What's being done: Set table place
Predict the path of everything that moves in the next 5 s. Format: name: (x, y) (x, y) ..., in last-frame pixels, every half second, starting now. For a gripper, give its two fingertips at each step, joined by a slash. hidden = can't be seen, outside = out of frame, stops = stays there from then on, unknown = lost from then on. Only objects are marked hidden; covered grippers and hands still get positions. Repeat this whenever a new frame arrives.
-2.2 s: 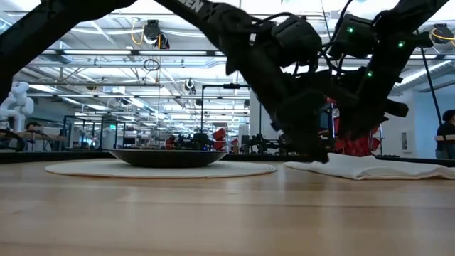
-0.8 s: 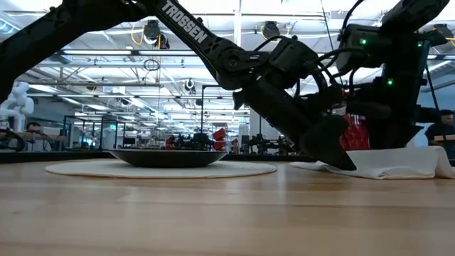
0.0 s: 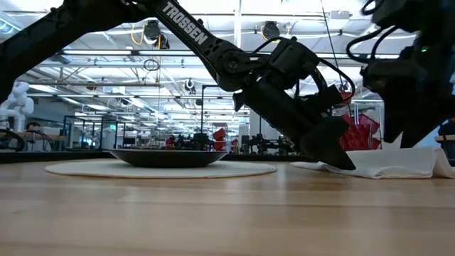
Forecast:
robot's left gripper: (346, 170)/(354, 174) (343, 167)/(350, 171) (347, 161)/(355, 164) (345, 147)/(351, 151) (332, 128)/(338, 132) (331, 127)/(330, 132) (328, 114)/(328, 116) (341, 137)/(341, 142) (338, 156)/(336, 162) (338, 163)/(334, 171) (332, 151)/(330, 156)
robot's right gripper: (388, 143)/(405, 150) (407, 162)/(428, 165) (408, 168)/(425, 171) (417, 170)/(418, 170) (430, 172)/(430, 172) outside outside (453, 175)/(453, 175) stops

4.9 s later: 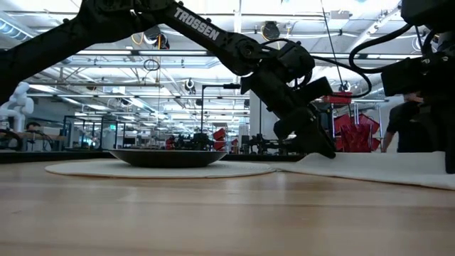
white cloth napkin: (380, 168) (380, 168) (380, 169) (380, 168) (377, 161) (369, 124) (374, 116) (386, 140) (382, 142) (376, 139) (371, 135)
robot's left gripper: (336, 149)/(334, 155) (327, 157)/(324, 162) (323, 166)/(322, 170) (324, 165)/(324, 168) (326, 155)/(326, 156) (318, 103)/(318, 103) (313, 93)/(313, 93) (327, 107)/(327, 107) (306, 167)/(306, 167) (310, 113)/(310, 113) (301, 111)/(301, 111)
robot's right gripper: (454, 174)/(454, 174) (454, 174)/(454, 174) (453, 173)/(453, 173) (453, 174)/(453, 174) (437, 154)/(437, 154) (414, 100)/(414, 100) (440, 77)/(440, 77) (449, 104)/(449, 104) (438, 122)/(438, 122) outside (430, 102)/(430, 102)

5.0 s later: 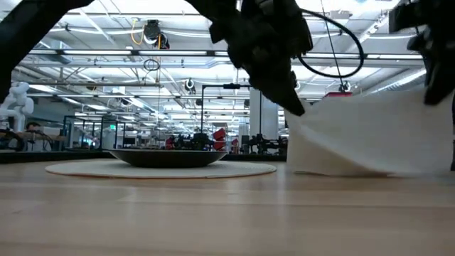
white cloth napkin: (371, 135) (358, 130) (366, 116) (367, 125) (362, 137) (361, 150) (371, 167) (370, 170) (350, 181) (286, 186) (200, 184)
robot's left gripper: (301, 111)/(301, 111) (303, 109)/(303, 109) (299, 79)/(299, 79) (310, 110)/(310, 110) (316, 101)/(316, 101) (300, 165)/(300, 165) (297, 179)/(297, 179) (291, 173)/(290, 173) (265, 199)/(263, 199) (32, 253)/(24, 255) outside
robot's right gripper: (430, 102)/(430, 102) (406, 100)/(406, 100) (433, 91)/(433, 91) (441, 120)/(441, 120) (405, 109)/(405, 109) (419, 152)/(419, 152) outside outside (412, 74)/(399, 84) outside/(433, 68) (352, 150)/(351, 149)

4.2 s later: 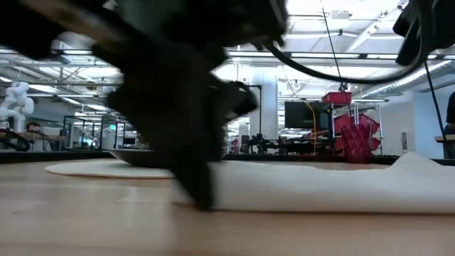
white cloth napkin: (338, 187) (252, 185) (166, 183) (80, 181) (82, 181) (84, 181) (81, 180) (72, 174) (73, 167) stops
dark shallow plate: (168, 158) (168, 158) (168, 158) (168, 158) (232, 160) (283, 161) stops
round woven placemat: (161, 169) (161, 169) (161, 169) (161, 169) (240, 173) (304, 177) stops
robot's left gripper: (179, 234)/(174, 235) outside outside outside (5, 147)/(1, 148) (48, 125)/(46, 126) (39, 139)/(38, 139) (62, 171)/(61, 171) (107, 150)/(107, 151) (105, 145)/(105, 145) (60, 175)/(60, 175)
robot's right gripper: (421, 43)/(402, 64) outside/(451, 110) (283, 134)/(293, 132) (230, 167)/(238, 162) (312, 188)/(310, 179) (353, 128)/(345, 125) (346, 126)/(341, 124) (329, 119)/(324, 118) (328, 118)/(324, 118) (336, 117)/(330, 118) (335, 114)/(330, 116)

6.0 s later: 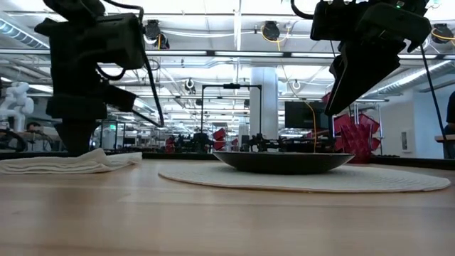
white cloth napkin: (66, 163) (62, 163) (57, 163) (55, 163) (55, 163) (55, 163) (55, 163) (51, 163) stops
dark shallow plate: (283, 161) (283, 161) (283, 161) (263, 161) (235, 161) stops
round woven placemat: (304, 177) (304, 177) (304, 177) (277, 177) (239, 176) (240, 176) stops
robot's left gripper: (78, 169)/(78, 169) (53, 166)/(53, 166) (82, 147)/(81, 148) (132, 129)/(132, 129) (100, 141)/(99, 141) (94, 143)/(94, 143) (53, 160)/(52, 160) (28, 169)/(26, 169) (42, 160)/(40, 160) (127, 129)/(127, 130) (155, 121)/(155, 122)
robot's right gripper: (333, 112)/(329, 115) (333, 113)/(329, 115) (375, 136)/(371, 130) (373, 178)/(368, 173) (359, 174)/(354, 171) (297, 124)/(296, 124) (294, 153)/(293, 151) (297, 153)/(296, 152) (288, 120)/(289, 122) (284, 131)/(292, 136) (286, 136)/(295, 141)

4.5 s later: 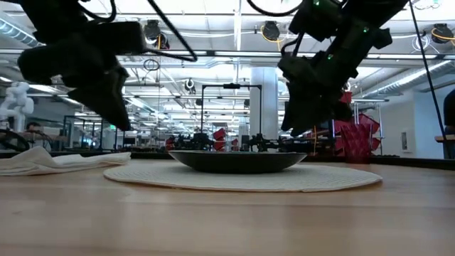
red textured cup: (356, 144) (356, 144) (356, 144) (356, 144) (357, 143) (357, 143) (354, 140) (335, 127) (336, 137) (337, 142) (337, 142)
robot's left gripper: (127, 129)/(127, 130) (155, 121)/(155, 122) (158, 118)/(158, 119) (166, 116)/(166, 117) (169, 117)/(170, 118) (166, 122)/(166, 122) (161, 125)/(161, 126) (161, 126)/(161, 126) (161, 126)/(161, 126) (161, 126)/(161, 126) (158, 129)/(158, 129)
robot's right gripper: (284, 131)/(292, 136) (286, 136)/(295, 141) (294, 99)/(301, 102) (330, 102)/(338, 101) (345, 122)/(354, 121) (339, 135)/(347, 133) (343, 138)/(344, 138) (327, 122)/(327, 122) (330, 135)/(330, 135) (322, 130)/(328, 129) (292, 64)/(299, 68)

